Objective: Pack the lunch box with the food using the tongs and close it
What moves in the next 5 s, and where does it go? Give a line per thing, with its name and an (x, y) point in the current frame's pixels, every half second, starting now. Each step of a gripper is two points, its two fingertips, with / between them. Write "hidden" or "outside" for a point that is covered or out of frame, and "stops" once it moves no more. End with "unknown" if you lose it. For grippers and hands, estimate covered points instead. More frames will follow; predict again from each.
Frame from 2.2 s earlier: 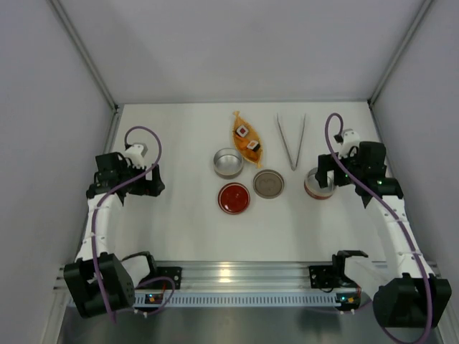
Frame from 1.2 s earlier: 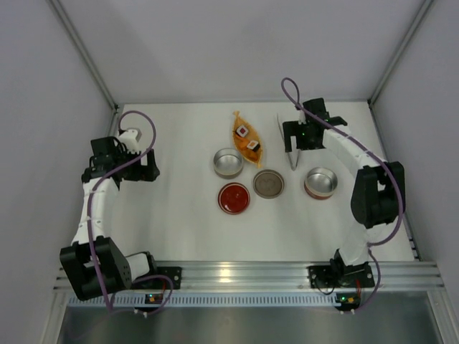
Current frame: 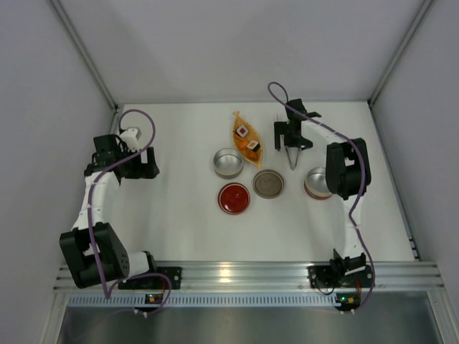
metal tongs: (291, 140) (291, 140) (292, 135) (293, 132) (285, 130) (276, 129) (267, 130) (262, 132) (261, 132) stops
robot's left gripper: (136, 170)/(158, 171) (135, 169)/(158, 169) (134, 166)/(157, 167) (134, 166)/(157, 166) (139, 165)/(161, 167) (142, 165)/(163, 168) (143, 165)/(164, 168) (144, 166)/(165, 168) stops
robot's right gripper: (279, 150)/(301, 149) (284, 148)/(300, 148) (288, 144)/(298, 143) (291, 138)/(298, 136) (291, 130)/(297, 127) (268, 137)/(274, 133) (264, 138)/(271, 133) (262, 139)/(269, 134) (261, 140)/(267, 135) (260, 137)/(266, 132) (260, 136)/(266, 131)

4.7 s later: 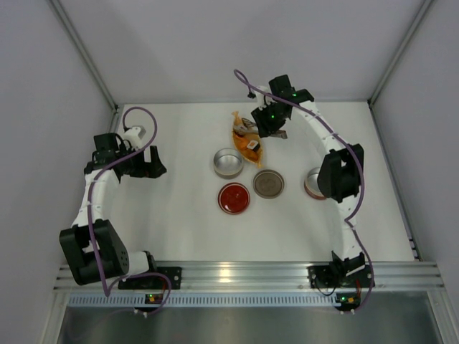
metal tongs: (260, 130) (260, 129) (260, 132) (260, 133) (280, 140) (313, 151) (346, 164) (351, 174) (351, 182) stops
sushi roll with red centre: (242, 130) (242, 130) (242, 130) (242, 130) (259, 134) (289, 142) (320, 153) (325, 167) (326, 179) (327, 183) (326, 186)
robot's right gripper: (260, 137)/(266, 132) (260, 135)/(266, 130) (260, 138)/(267, 132) (261, 140)/(266, 136) (262, 131)/(267, 128) (294, 133)/(299, 128) (347, 169)/(353, 164) (352, 179)/(358, 174) (352, 188)/(358, 183) stops

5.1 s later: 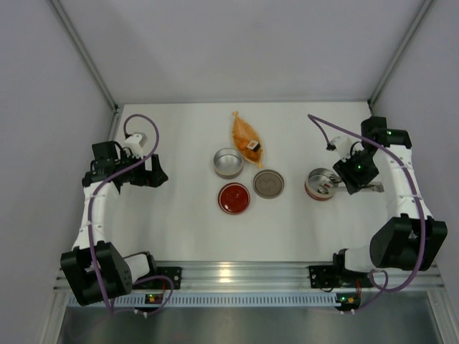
metal tongs: (350, 185) (351, 170) (327, 144) (295, 146) (281, 147) (278, 143) (278, 144) (274, 145) (275, 144) (280, 134) (303, 150)
sushi roll with orange centre: (253, 146) (253, 146) (253, 146) (253, 146) (253, 146) (253, 146) (253, 146) (253, 145) (254, 142) (256, 130) (277, 142)
robot's right gripper: (351, 193)/(359, 185) (352, 179)/(361, 172) (330, 148)/(338, 142) (294, 154)/(299, 148) (283, 151)/(287, 147) (279, 150)/(285, 144) (280, 150)/(286, 144) (274, 152)/(280, 145) (275, 150)/(279, 145) (277, 140)/(281, 135) (334, 153)/(340, 149)

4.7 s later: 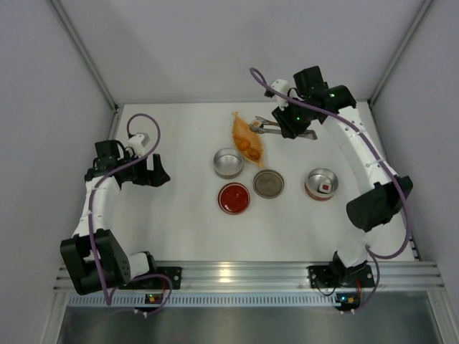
metal tongs: (283, 130) (321, 168) (349, 192) (351, 186) (354, 180) (353, 181) (351, 182) (352, 176) (356, 163) (342, 157) (310, 144)
sushi roll with orange centre: (257, 125) (295, 157) (320, 179) (320, 178) (321, 175) (319, 177) (317, 179) (316, 181) stops
robot's left gripper: (150, 175)/(169, 178) (151, 174)/(170, 178) (151, 174)/(170, 177) (151, 174)/(170, 177) (151, 174)/(170, 177) (151, 174)/(170, 177) (152, 175)/(171, 177) (152, 175)/(171, 177) (152, 175)/(171, 177) (154, 166)/(173, 172) (162, 164)/(180, 170)
robot's right gripper: (285, 135)/(290, 130) (353, 175)/(360, 171) (347, 199)/(353, 196) (354, 190)/(360, 185) (355, 185)/(359, 181) (354, 186)/(358, 182) (352, 187)/(356, 183) (349, 188)/(356, 181) (355, 172)/(362, 165) (351, 163)/(358, 157) (306, 152)/(312, 148)

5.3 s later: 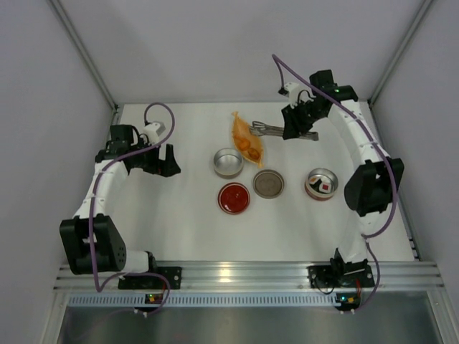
metal tongs: (283, 132) (276, 139) (282, 143) (280, 146) (279, 148) (276, 148) (275, 145) (275, 142) (275, 136) (267, 141) (257, 150)
brown fried chicken piece: (253, 153) (253, 153) (253, 153) (253, 153) (253, 153) (253, 152) (254, 150) (253, 146) (250, 139) (240, 144) (230, 155)
robot's right gripper: (283, 139)/(287, 135) (275, 144)/(279, 141) (282, 148)/(287, 143) (279, 154)/(284, 148) (277, 155)/(283, 148) (275, 156)/(279, 151) (275, 150)/(278, 146) (276, 147)/(279, 143) (276, 141)/(279, 137) (270, 143)/(273, 139) (258, 155)/(261, 151)

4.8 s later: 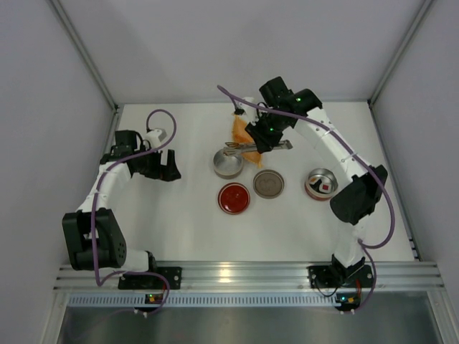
metal tongs: (258, 147) (255, 152) (253, 151) (258, 152) (259, 158) (259, 161) (257, 160) (255, 159) (255, 155) (265, 141) (271, 133)
brown fried chicken piece: (230, 151) (229, 160) (229, 165) (229, 168) (229, 168) (229, 168) (229, 167) (226, 167) stops
robot's right gripper: (260, 151)/(262, 147) (256, 159)/(259, 154) (254, 160)/(258, 153) (257, 157)/(261, 150) (260, 166)/(264, 159) (260, 167)/(264, 160) (258, 167)/(262, 161) (258, 165)/(261, 161) (255, 161)/(258, 158) (273, 143)/(277, 140) (270, 136)/(276, 132)

